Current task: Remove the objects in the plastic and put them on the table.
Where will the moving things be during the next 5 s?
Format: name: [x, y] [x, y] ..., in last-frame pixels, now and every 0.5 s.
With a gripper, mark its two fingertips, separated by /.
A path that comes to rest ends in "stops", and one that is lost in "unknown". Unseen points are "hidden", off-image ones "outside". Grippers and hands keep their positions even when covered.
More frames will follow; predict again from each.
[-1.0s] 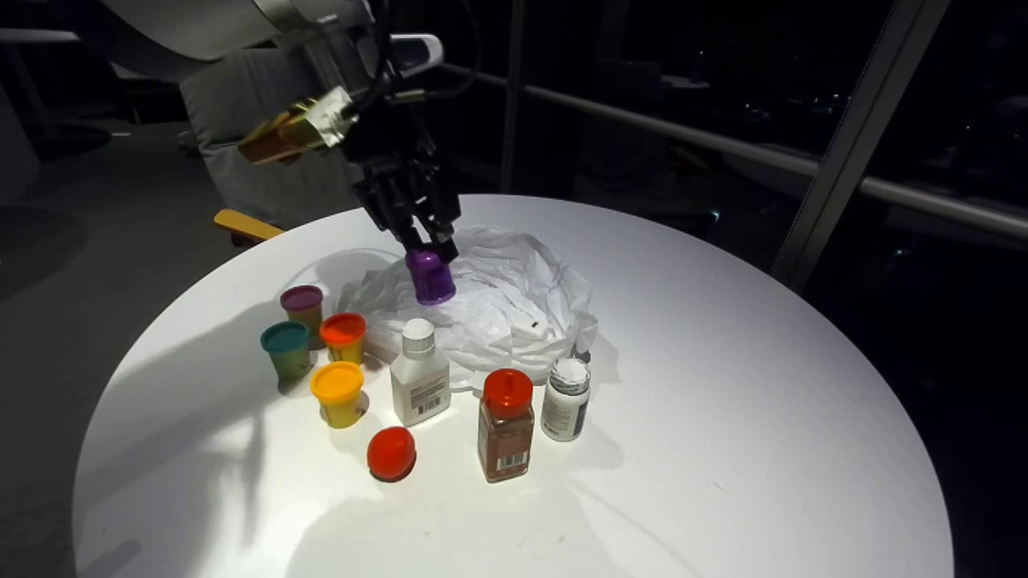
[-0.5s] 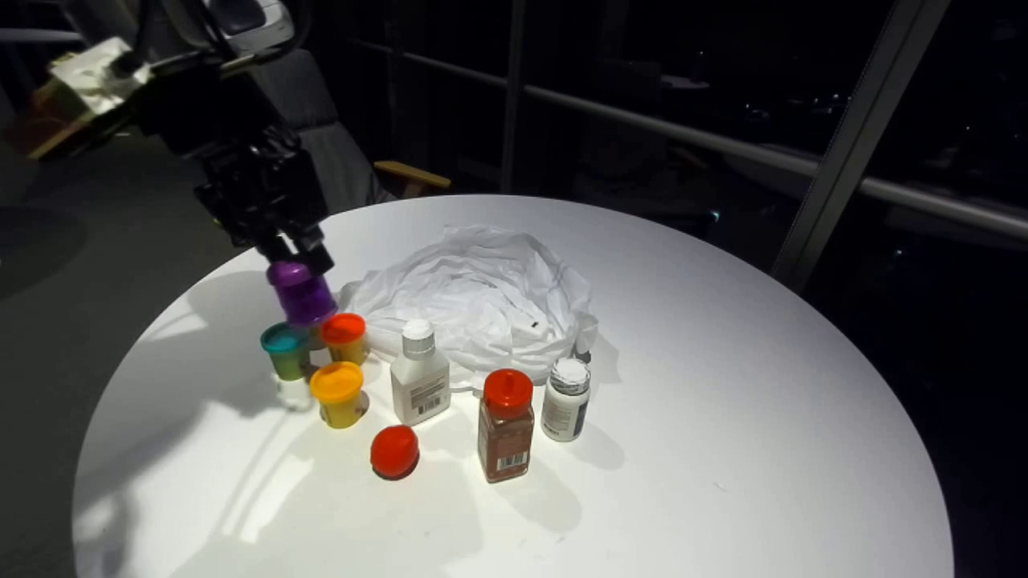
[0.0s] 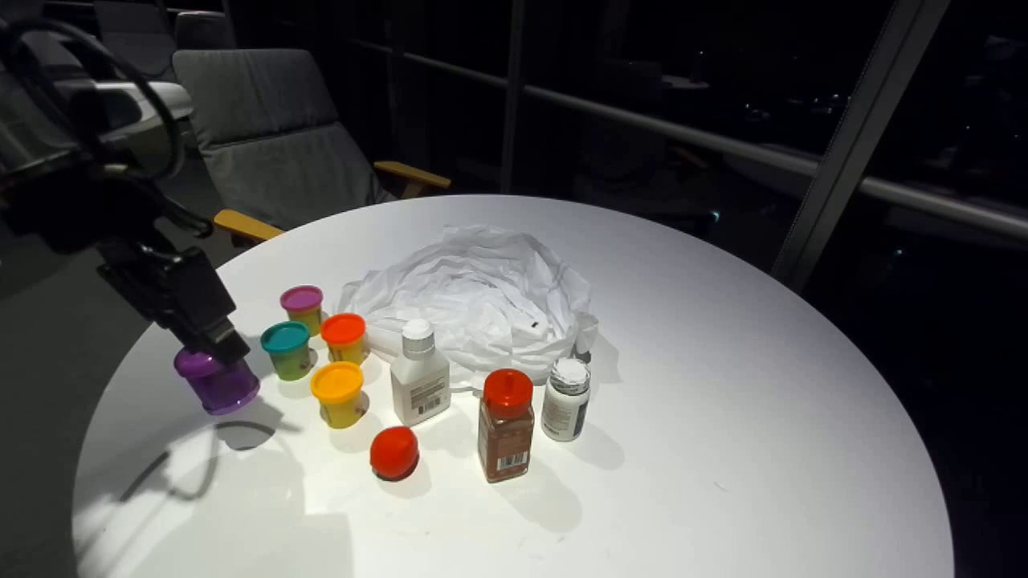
purple container: [217, 377] [233, 392] [248, 407] stops
gripper: [239, 352]/[212, 348] [243, 382]/[223, 370] [253, 381]/[227, 363] [322, 254]/[287, 254] [431, 239]/[392, 242] [482, 305]/[457, 288] [492, 310]/[486, 281] [512, 321]/[516, 287] [518, 336]/[525, 300] [529, 338]/[534, 315] [519, 319]/[522, 305]

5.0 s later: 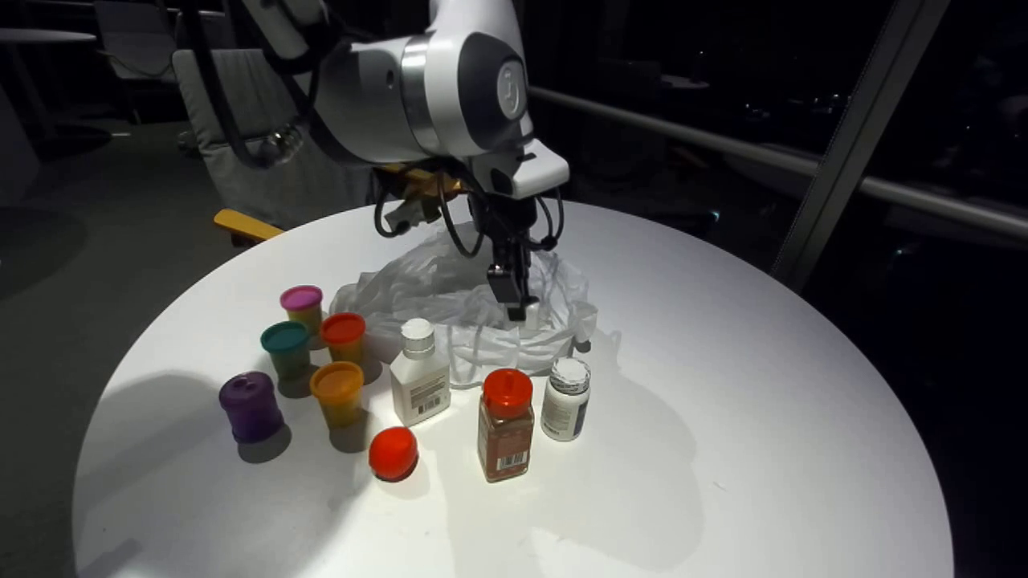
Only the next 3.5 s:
white charger block: [522, 316] [491, 240] [453, 252] [436, 413] [448, 493] [449, 497] stops
gripper: [519, 319]/[522, 305] [497, 231]/[497, 220] [448, 246]/[448, 234] [444, 426]/[440, 399] [449, 503]/[441, 477] [468, 506]/[449, 458] [482, 377]/[436, 342] [373, 130]/[311, 149]

